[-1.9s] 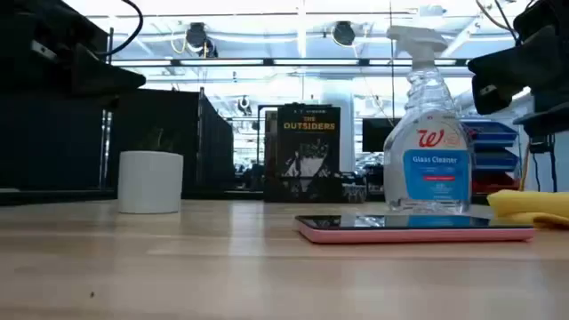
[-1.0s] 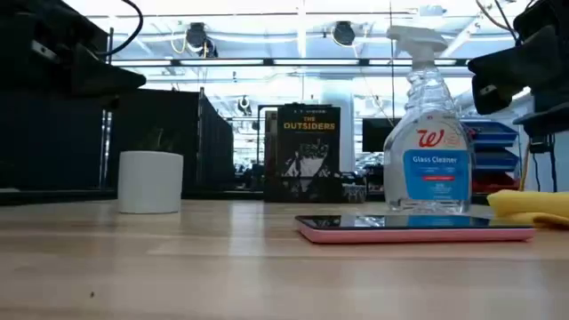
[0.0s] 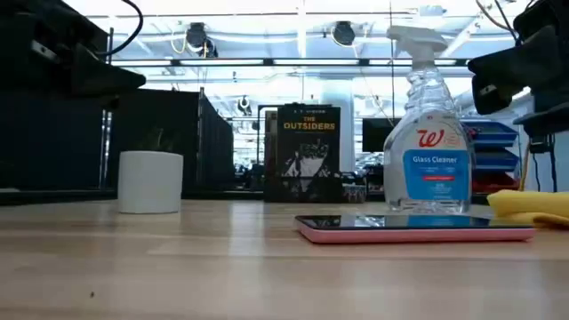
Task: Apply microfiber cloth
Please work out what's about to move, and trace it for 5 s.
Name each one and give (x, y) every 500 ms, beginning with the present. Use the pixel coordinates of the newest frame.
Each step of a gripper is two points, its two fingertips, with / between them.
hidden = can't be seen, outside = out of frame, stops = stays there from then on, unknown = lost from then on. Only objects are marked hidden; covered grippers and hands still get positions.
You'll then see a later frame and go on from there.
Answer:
left gripper: (146, 80)/(140, 82) (146, 80)/(140, 82) (146, 80)/(140, 82) (146, 80)/(140, 82) (147, 74)/(141, 76) (147, 72)/(141, 75) (165, 64)/(160, 67) (199, 67)/(193, 69) (236, 121)/(231, 120) (253, 183)/(253, 179) (272, 230)/(275, 224)
right gripper: (468, 65)/(473, 68) (468, 65)/(473, 68) (468, 65)/(473, 68) (465, 63)/(471, 67) (463, 33)/(471, 37) (488, 16)/(475, 31) (501, 117)/(484, 108) (503, 207)/(483, 177) (505, 226)/(477, 201) (504, 226)/(472, 201) (501, 226)/(465, 201)

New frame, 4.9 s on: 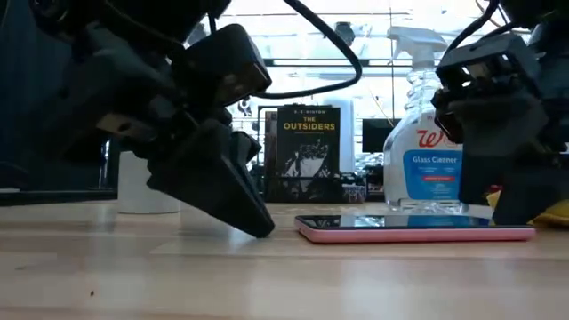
pink smartphone: (415, 228) (409, 228) (394, 228) (394, 226) (397, 212) (401, 178) hidden hidden hidden hidden hidden
yellow microfiber cloth: (538, 209) (539, 209) (540, 209) (540, 209) (533, 204) (524, 204) (519, 208) stops
left gripper: (267, 233)/(270, 227) (291, 217)/(293, 211) (277, 206)/(280, 200) (269, 223)/(274, 217) (286, 234)/(292, 228) (282, 196)/(287, 190) (279, 68)/(270, 66) outside outside outside outside
right gripper: (503, 226)/(468, 202) (491, 225)/(454, 198) (483, 225)/(446, 197) (474, 230)/(442, 196) (445, 224)/(421, 189) (428, 190)/(409, 164) outside outside outside outside outside

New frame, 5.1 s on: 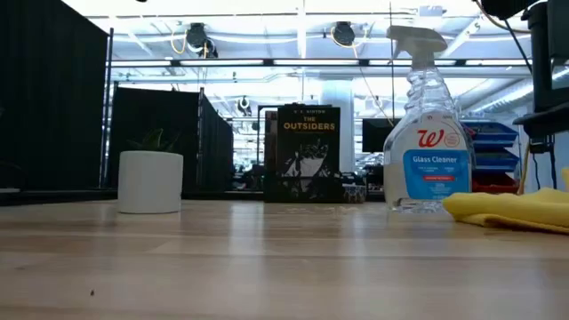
pink smartphone: hidden hidden hidden (323, 20) (316, 12) (312, 12) (310, 22) (307, 35) (304, 47) (301, 55) (299, 58)
glass cleaner spray bottle: (428, 132) (428, 132) (428, 132) (428, 132) (423, 132) (422, 132) (413, 130) (403, 128) (392, 127) stops
right gripper: outside outside outside outside (342, 18)/(347, 2) (353, 8)/(357, 0) (377, 34)/(381, 28) (404, 70)/(408, 64) (430, 106)/(435, 100) (428, 124)/(432, 116) (411, 113)/(409, 104)

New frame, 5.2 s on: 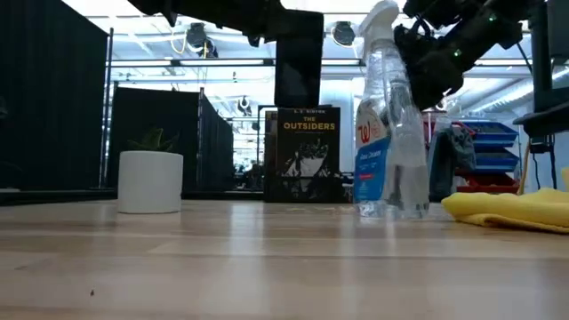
pink smartphone: (299, 60) (299, 60) (299, 60) (299, 60) (299, 60) (304, 56) (319, 57) (339, 64) (350, 58) (357, 54) (363, 60)
left gripper: (313, 25)/(309, 30) (313, 25)/(309, 30) (313, 25)/(309, 30) (313, 25)/(309, 30) (313, 25)/(309, 30) (317, 21)/(313, 27) (330, 23)/(326, 29) (350, 32)/(346, 37) (360, 26)/(356, 31) (366, 20)/(362, 26) (371, 27)/(366, 33)
right gripper: (405, 108)/(400, 100) (421, 111)/(418, 94) (419, 83)/(425, 58) (417, 54)/(432, 22) (412, 37)/(429, 0) (399, 35)/(417, 0) (390, 33)/(405, 1) (386, 32)/(391, 3) (383, 29)/(381, 5) stops

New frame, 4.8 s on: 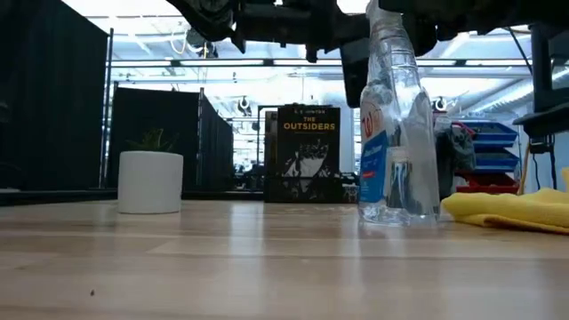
pink smartphone: (363, 60) (363, 60) (357, 44) (342, 38) (316, 54) (283, 88) (269, 104) (274, 111) (280, 109) (312, 146) (377, 176)
glass cleaner spray bottle: (397, 116) (396, 116) (395, 116) (397, 116) (401, 116) (401, 116) (401, 116) (357, 130) (349, 132) stops
left gripper: (371, 27)/(366, 33) (371, 27)/(366, 33) (365, 11)/(361, 17) (354, 7)/(350, 13) (335, 23)/(330, 27) (312, 58)/(304, 61) (305, 68)/(297, 71) (308, 73)/(300, 76) (313, 71)/(305, 76) (340, 109)/(330, 114) (382, 135)/(371, 144)
right gripper: (382, 27)/(379, 4) (380, 25)/(376, 6) (380, 25)/(376, 9) (388, 28)/(389, 9) (418, 47)/(435, 2) (456, 99)/(455, 26) (461, 119)/(471, 105) (384, 142)/(394, 116) (382, 133)/(389, 92) (453, 162)/(466, 127) (534, 190)/(555, 178)

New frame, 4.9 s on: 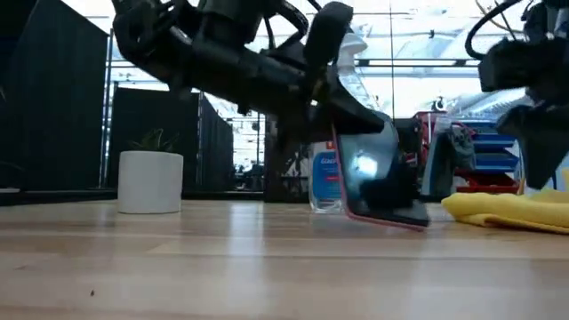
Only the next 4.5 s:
pink smartphone: (378, 171) (373, 199) (395, 226) (411, 236) (412, 236) (410, 236) (387, 228) (375, 223) (374, 224) (385, 225)
yellow microfiber cloth: (517, 210) (514, 210) (509, 211) (508, 209) (507, 208) (506, 208) (482, 182) (437, 185) (413, 195) (416, 200)
left gripper: (382, 127)/(372, 135) (378, 167)/(367, 180) (363, 195)/(350, 208) (360, 185)/(350, 191) (360, 195)/(352, 195) (368, 210)/(360, 210) (360, 209)/(353, 208) (350, 208)/(343, 207) stops
right gripper: (536, 187)/(553, 173) (528, 202)/(562, 196) (525, 206)/(558, 209) (529, 206)/(547, 212) (530, 206)/(539, 212) (526, 206)/(534, 212) (467, 160)/(474, 166) (374, 169)/(381, 174) (333, 190)/(341, 196) (347, 196)/(356, 202)

